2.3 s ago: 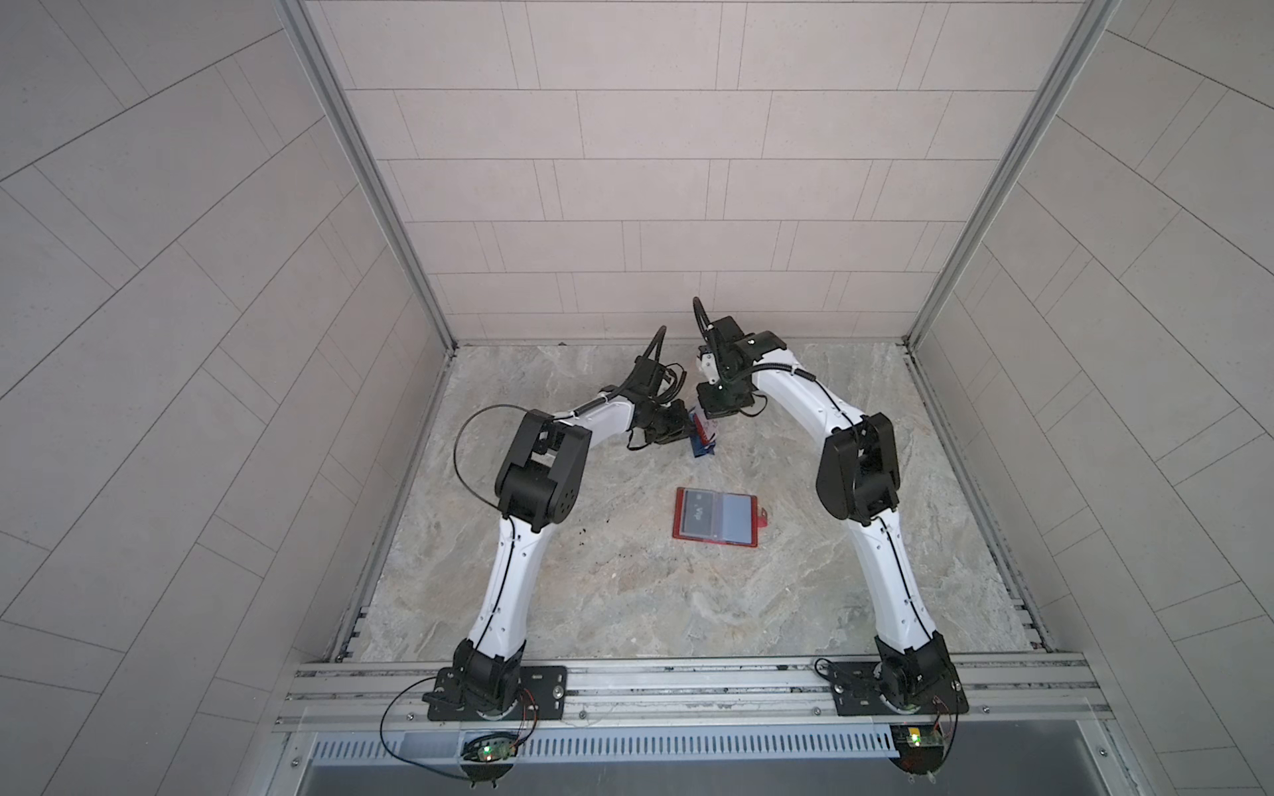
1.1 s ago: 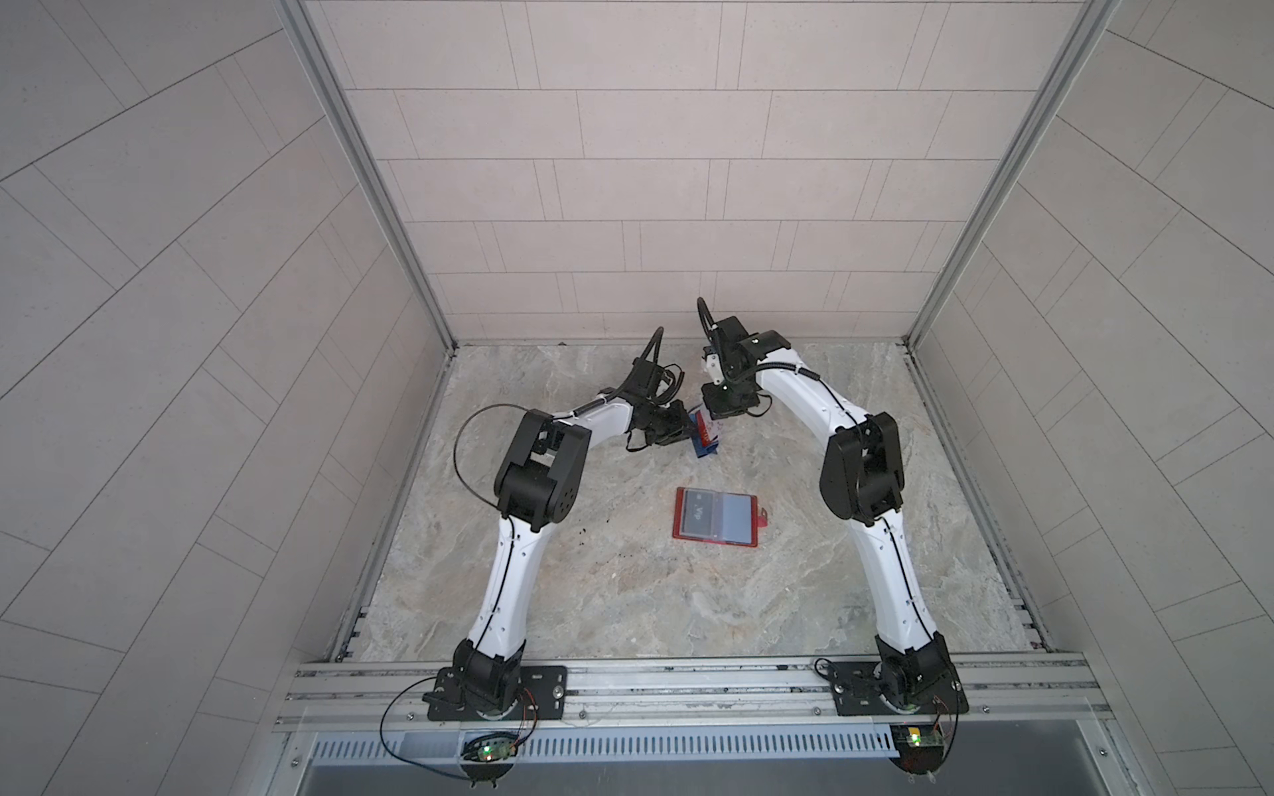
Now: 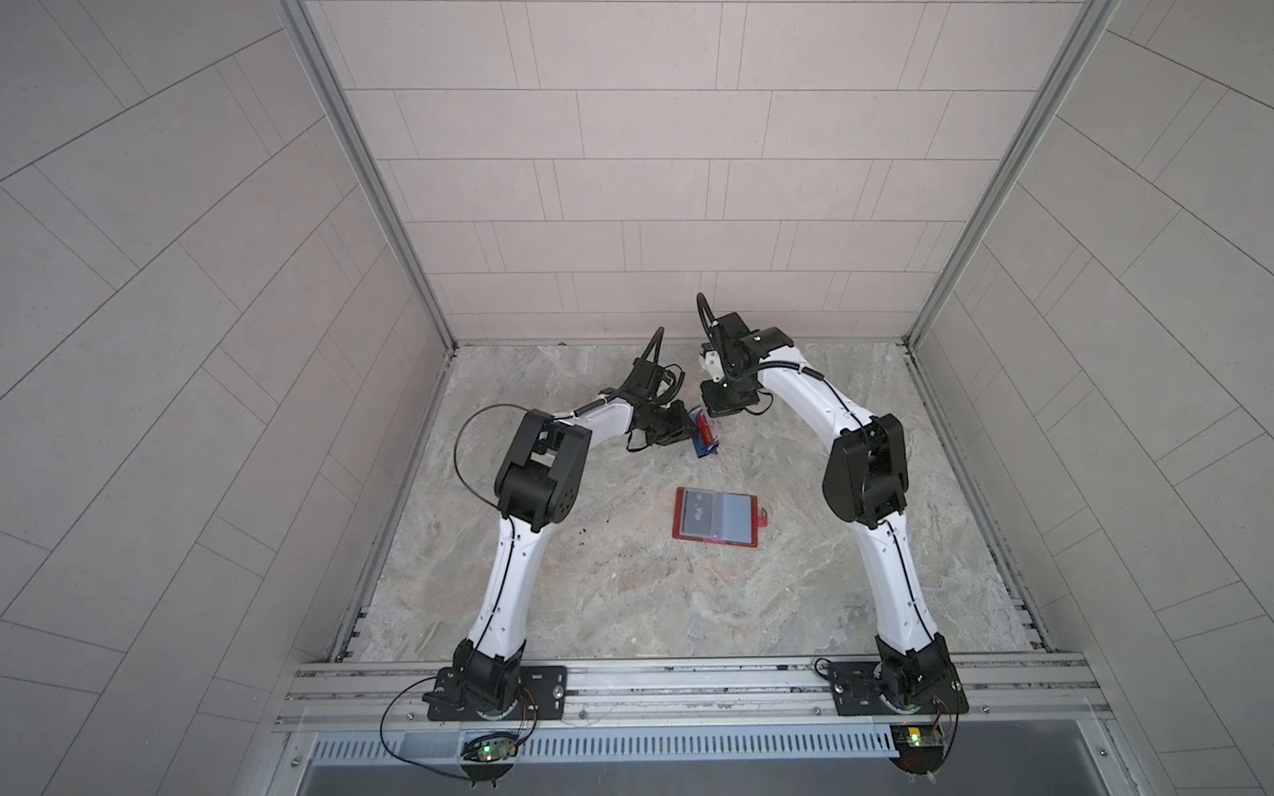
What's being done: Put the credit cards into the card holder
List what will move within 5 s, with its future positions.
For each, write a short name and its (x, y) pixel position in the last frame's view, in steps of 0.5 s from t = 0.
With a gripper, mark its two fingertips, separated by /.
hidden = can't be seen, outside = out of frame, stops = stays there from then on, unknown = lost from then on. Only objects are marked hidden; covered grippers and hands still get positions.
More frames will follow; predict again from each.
pale pink credit card: (709, 420) (735, 428) (755, 465) (744, 506) (733, 509) (723, 511) (720, 511) (717, 511) stops
left gripper: (695, 434)/(691, 424) (697, 435)/(693, 425) (686, 451)/(682, 443) (670, 492)/(667, 486) (678, 505)/(675, 499) (685, 517)/(683, 511) stops
right gripper: (707, 414)/(705, 408) (733, 424)/(731, 418) (754, 463)/(752, 458) (744, 510)/(744, 504) (734, 512)/(734, 507) (725, 513)/(725, 509) (722, 513)/(722, 509) (718, 513)/(718, 509) (715, 512)/(715, 508) stops

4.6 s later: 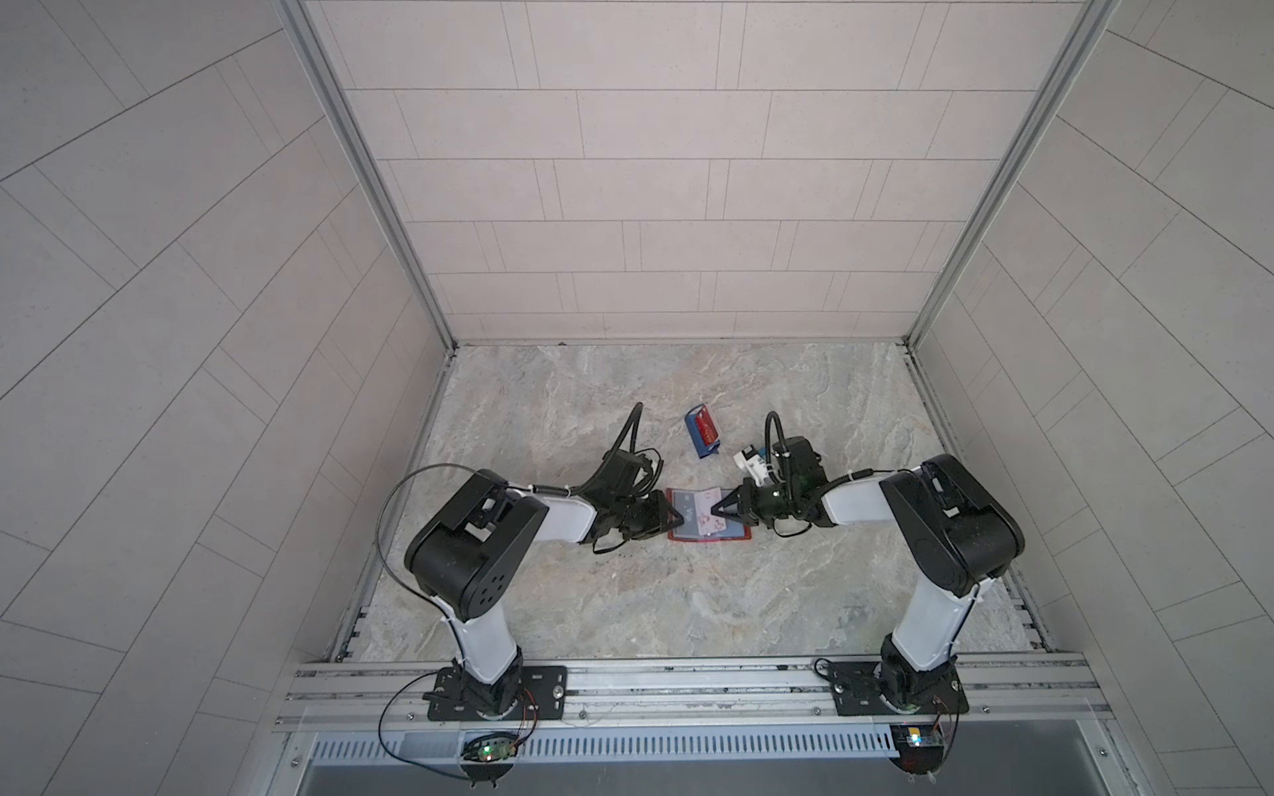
right gripper: (711, 511)/(711, 507) (706, 513)/(706, 509) (702, 513)/(702, 509) (702, 513)/(704, 508) (717, 518)/(716, 511) (727, 518)/(723, 510) (723, 519)/(719, 511) (719, 520)/(715, 512) (729, 520)/(725, 512) (739, 521)/(735, 513) (744, 523)/(740, 515)

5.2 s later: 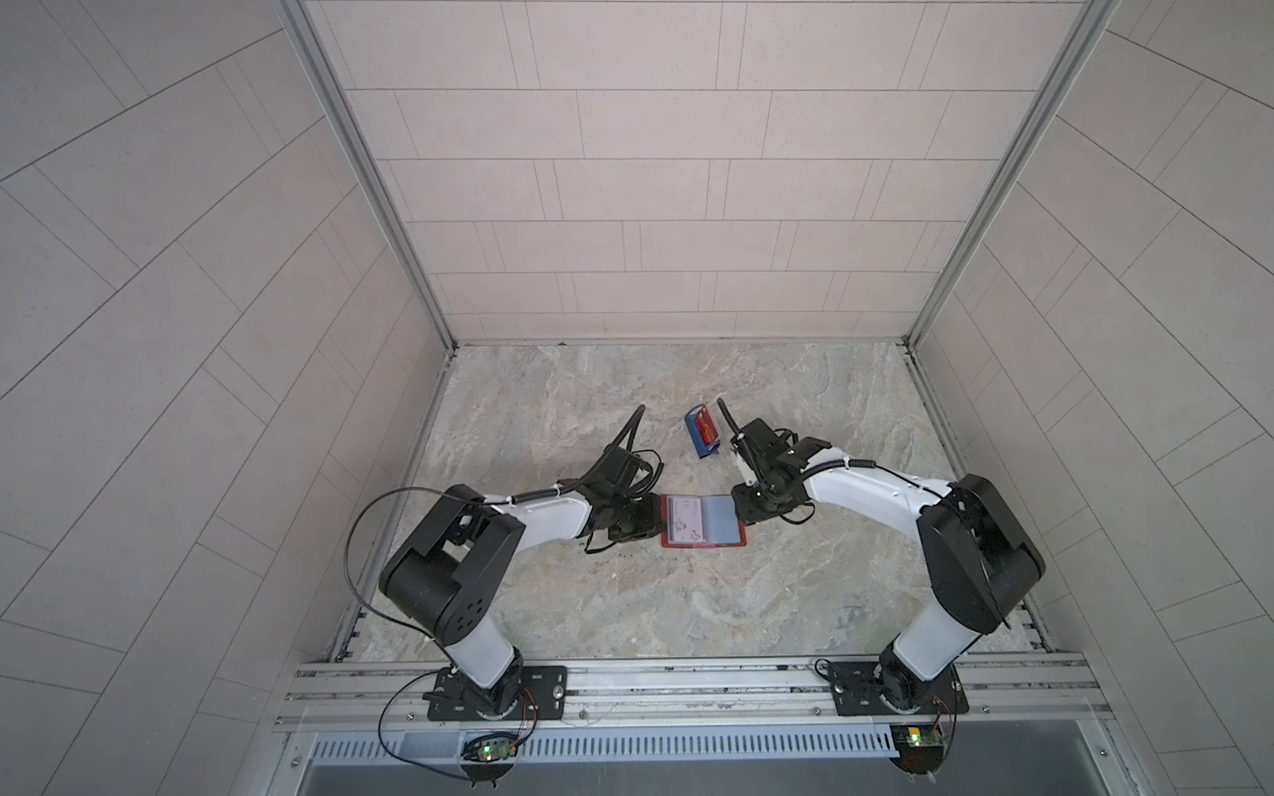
left gripper: (665, 529)/(663, 521) (663, 529)/(661, 521) (669, 517)/(669, 509) (689, 519)/(689, 511) (709, 521)/(709, 513) (729, 523)/(729, 515) (726, 525)/(726, 517) (727, 525)/(727, 517) (724, 524)/(723, 516) (716, 521)/(715, 514) (708, 518)/(706, 512)

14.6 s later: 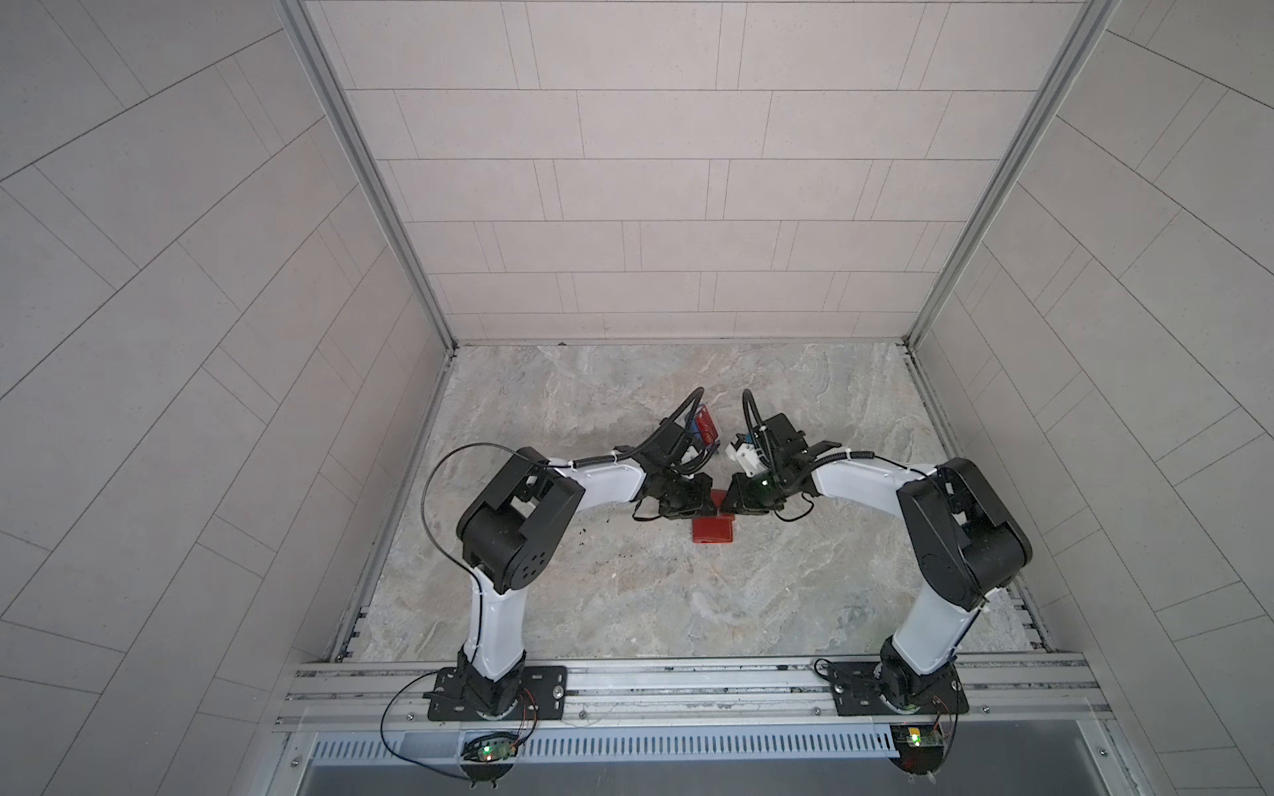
left gripper: (717, 511)/(715, 505) (717, 511)/(715, 505) (718, 511)/(716, 505) (719, 511)/(717, 505) (653, 493)/(664, 484) (583, 491)/(610, 486) (532, 484)/(575, 482) (491, 473)/(551, 473) (473, 466)/(551, 456) (471, 466)/(557, 449) (470, 466)/(557, 448)
right gripper: (721, 509)/(723, 501) (725, 511)/(726, 503) (730, 512)/(729, 504) (735, 513)/(733, 505) (790, 490)/(786, 479) (823, 482)/(845, 475) (829, 473)/(876, 469) (833, 463)/(894, 459) (837, 464)/(913, 471) (831, 454)/(913, 473) (828, 446)/(912, 466)

